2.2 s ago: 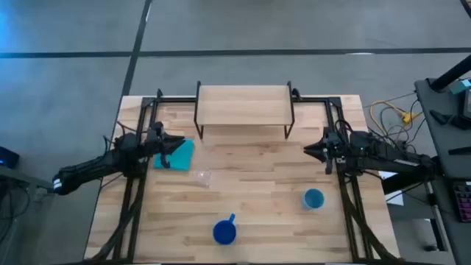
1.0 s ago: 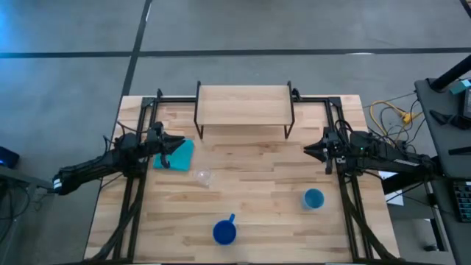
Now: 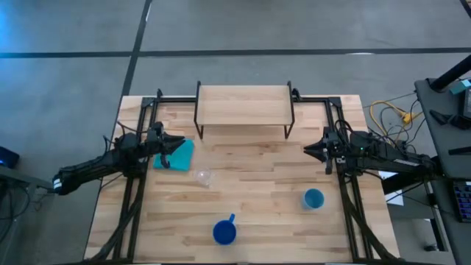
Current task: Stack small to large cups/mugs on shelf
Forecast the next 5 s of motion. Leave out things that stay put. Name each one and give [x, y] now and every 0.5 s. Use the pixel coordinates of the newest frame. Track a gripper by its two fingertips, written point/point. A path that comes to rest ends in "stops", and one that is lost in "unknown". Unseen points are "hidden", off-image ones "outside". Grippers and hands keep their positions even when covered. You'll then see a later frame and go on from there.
robot's left gripper: [186, 140]/[186, 142] [186, 140]/[186, 142] [186, 140]/[186, 142] [182, 134]/[182, 136] [178, 132]/[178, 134] [168, 118]/[168, 120] [168, 118]/[168, 121] [168, 118]/[168, 120] [165, 118]/[165, 120] stops
robot's right gripper: [303, 151]/[303, 149] [302, 150]/[302, 147] [303, 143]/[303, 141] [307, 129]/[307, 128] [305, 124]/[304, 123] [300, 126]/[299, 124] [300, 141]/[301, 139] [291, 152]/[292, 150] [282, 172]/[282, 170] [305, 177]/[308, 173] [312, 184]/[314, 179]

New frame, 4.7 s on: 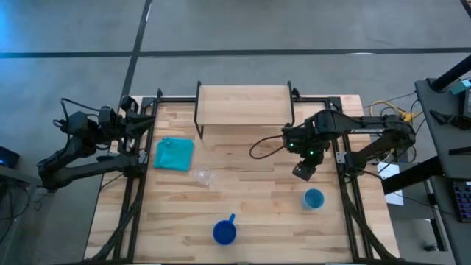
light blue cup: [313, 199] [313, 199] [313, 199] [309, 199] [288, 178] [270, 132] [272, 110] [271, 103] stops
robot's left gripper: [162, 117]/[162, 120] [162, 117]/[162, 120] [162, 117]/[162, 120] [162, 115]/[162, 118] [159, 113]/[159, 116] [160, 111]/[160, 114] [188, 103]/[189, 105] [227, 97]/[228, 99] [250, 98]/[251, 100] [256, 99]/[257, 101] [258, 100]/[259, 102]
robot's right gripper: [305, 176]/[308, 171] [318, 189]/[321, 183] [313, 190]/[315, 185] [310, 191]/[311, 187] [296, 181]/[296, 181] [280, 125]/[280, 125] [282, 103]/[282, 103] [277, 97]/[277, 97] stops

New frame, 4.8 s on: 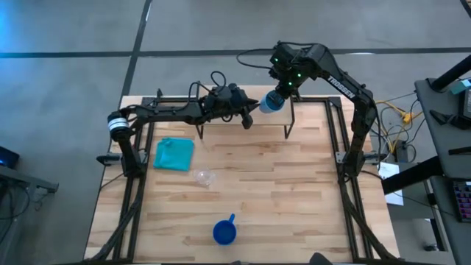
robot's left gripper: [257, 100]/[258, 102] [260, 103]/[261, 105] [260, 105]/[261, 107] [261, 105]/[262, 107] [260, 102]/[261, 104] [261, 100]/[262, 102] [260, 98]/[261, 100] [239, 102]/[240, 104] [207, 112]/[207, 115] [201, 133]/[201, 135] [207, 137]/[206, 139]
robot's right gripper: [278, 96]/[278, 96] [279, 99]/[279, 99] [276, 99]/[276, 99] [273, 96]/[274, 94] [273, 96]/[275, 93] [275, 94]/[277, 91] [278, 85]/[281, 82] [277, 93]/[279, 91] [268, 122]/[270, 119] [253, 164]/[254, 160] [243, 189]/[244, 186]

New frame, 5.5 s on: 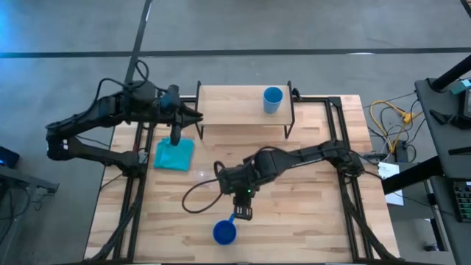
dark blue mug: [224, 232] [224, 232] [224, 232] [224, 232] [224, 232] [224, 232] [224, 232] [225, 232] [227, 231] [228, 230] [228, 214]
robot's left gripper: [202, 115]/[202, 117] [202, 110]/[202, 112] [202, 106]/[203, 108] stops
robot's right gripper: [235, 205]/[235, 200] [228, 215]/[228, 210] [226, 220]/[226, 214] [225, 224]/[225, 219] [224, 224]/[225, 219] [226, 224]/[226, 219] [225, 222]/[225, 218] [221, 222]/[221, 217] [225, 221]/[225, 217] [225, 220]/[225, 218] [220, 216]/[220, 216]

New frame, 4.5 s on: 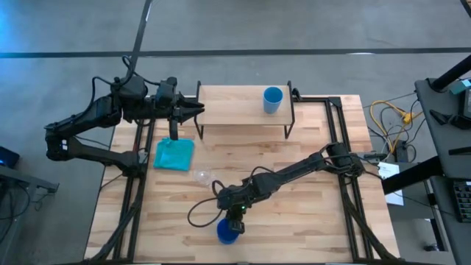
dark blue mug: [228, 230] [228, 214] [228, 197] [233, 153] [240, 128] [245, 111] [246, 108] [246, 105] stops
robot's left gripper: [203, 105]/[203, 108] [203, 105]/[203, 108] [202, 102]/[203, 105] [200, 99]/[201, 102] [210, 104]/[211, 106] [223, 107]/[224, 110] [235, 103]/[236, 105] stops
robot's right gripper: [225, 220]/[225, 218] [220, 216]/[220, 216] [226, 186]/[226, 186] [233, 142]/[233, 142] [240, 115]/[240, 115] [248, 97]/[248, 97] [249, 90]/[249, 90] [246, 95]/[246, 95] [244, 93]/[244, 92] stops

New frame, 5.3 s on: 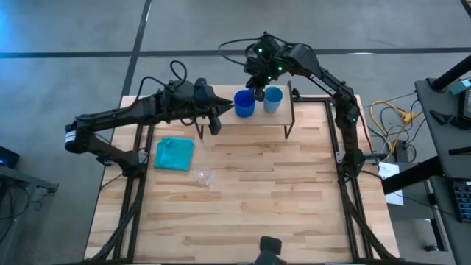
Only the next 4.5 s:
robot's left gripper: [231, 101]/[232, 103] [212, 118]/[212, 120] [203, 147]/[203, 148] [200, 156]/[199, 158] [205, 161]/[204, 163] [206, 162]/[206, 164] [206, 163]/[205, 165] [207, 165]/[206, 166] stops
robot's right gripper: [246, 87]/[246, 85] [253, 102]/[253, 100] [245, 138]/[245, 137] [237, 154]/[237, 153] [234, 157]/[234, 155] stops

